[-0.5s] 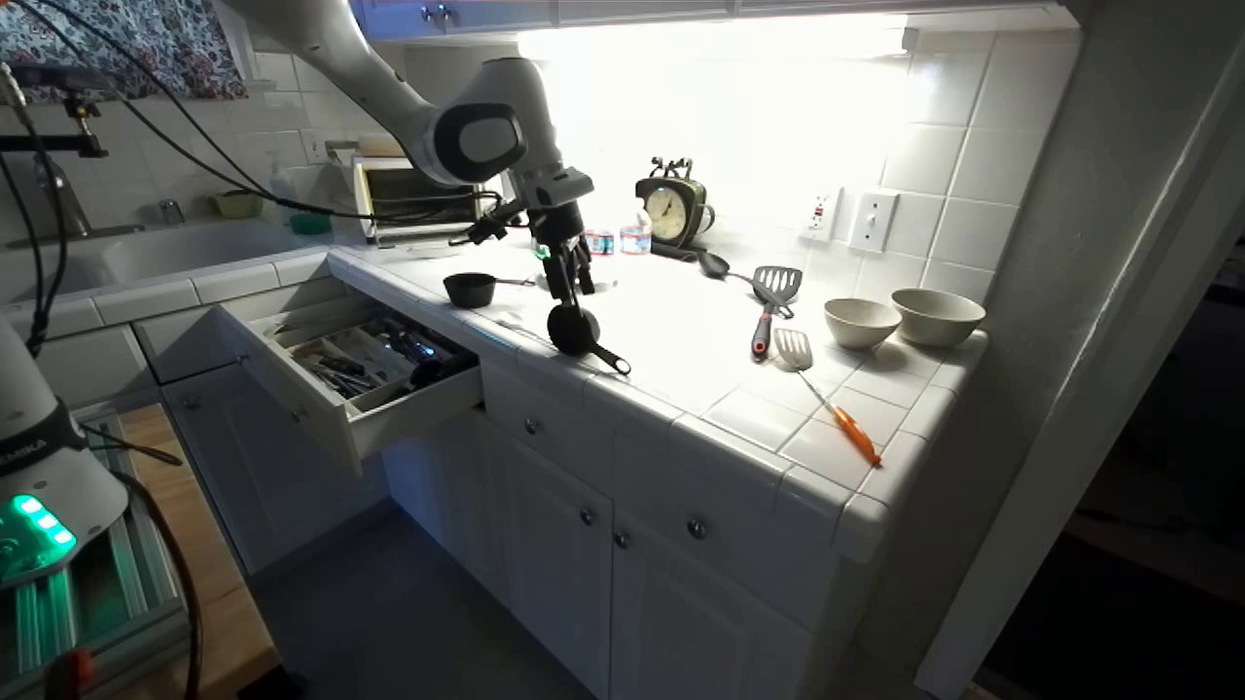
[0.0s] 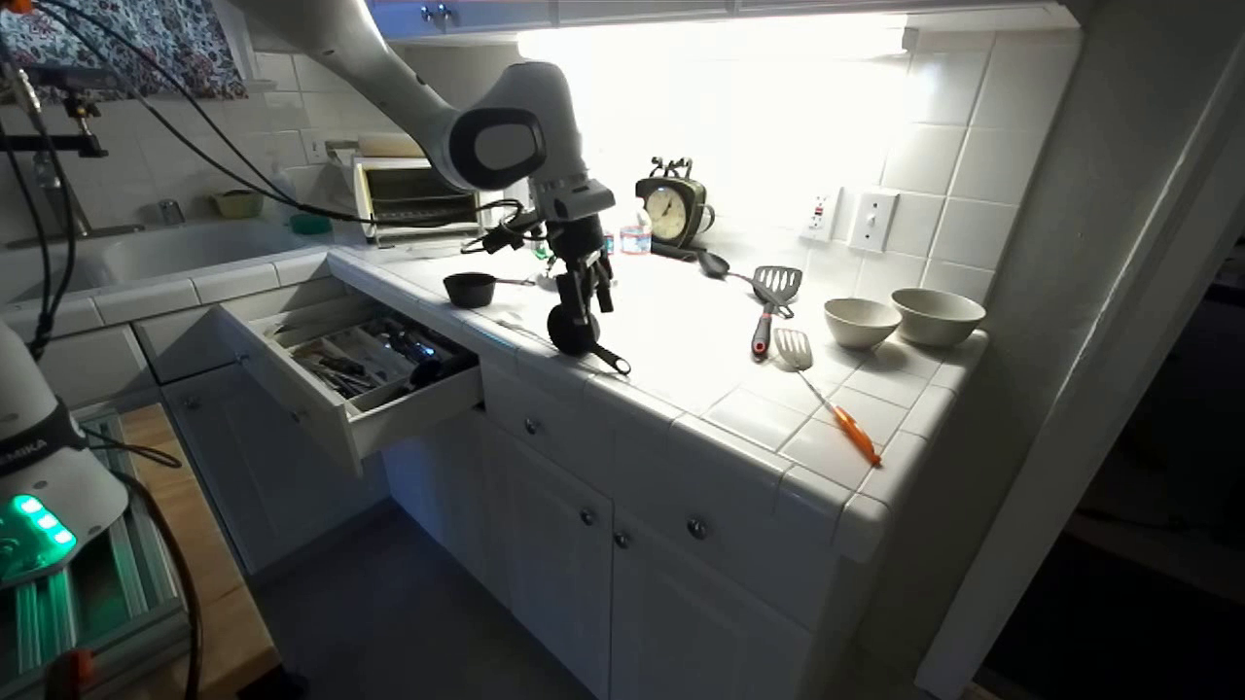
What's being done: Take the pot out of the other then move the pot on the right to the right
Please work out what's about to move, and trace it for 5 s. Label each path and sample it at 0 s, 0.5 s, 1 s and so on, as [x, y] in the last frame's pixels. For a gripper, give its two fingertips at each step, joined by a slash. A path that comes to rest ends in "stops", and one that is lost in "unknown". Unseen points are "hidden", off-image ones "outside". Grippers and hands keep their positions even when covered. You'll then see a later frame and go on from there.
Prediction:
small black pot with handle: [580, 334] [579, 334] [578, 334] [574, 333] [568, 331] [555, 320] [551, 298] [563, 296] [581, 303] [598, 309] [601, 310]
gripper: [589, 338]/[607, 314] [588, 360]/[609, 337] [597, 370]/[612, 354] [606, 366]/[609, 363] [600, 364]/[602, 362] [582, 357]/[584, 356] [574, 331]/[576, 330] [590, 318]/[591, 317] [615, 326]/[616, 325] [630, 329]/[632, 327] [633, 331]/[635, 329]

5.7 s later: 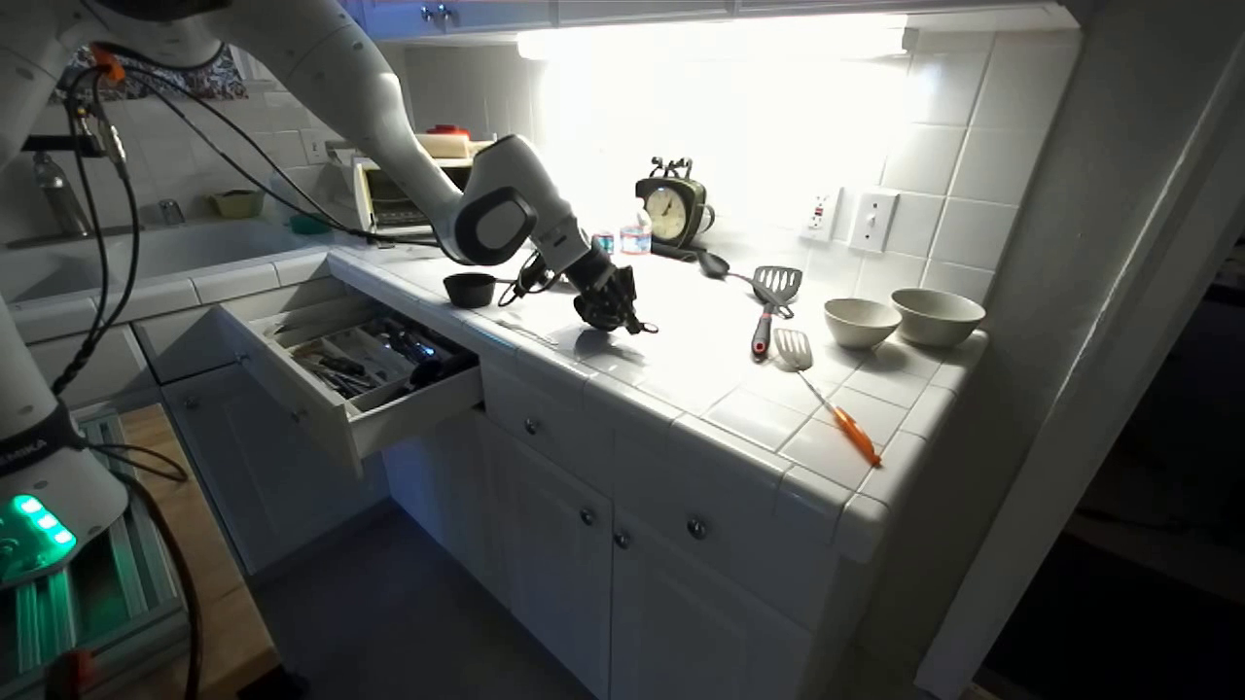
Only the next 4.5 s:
gripper: [636, 332]/[637, 330] [636, 330]/[638, 328] [639, 326]/[640, 324] [639, 326]/[640, 323] [634, 335]/[638, 327] [626, 342]/[639, 321] [607, 344]/[633, 312] [582, 309]/[607, 287] [551, 273]/[563, 254] [543, 269]/[534, 251]

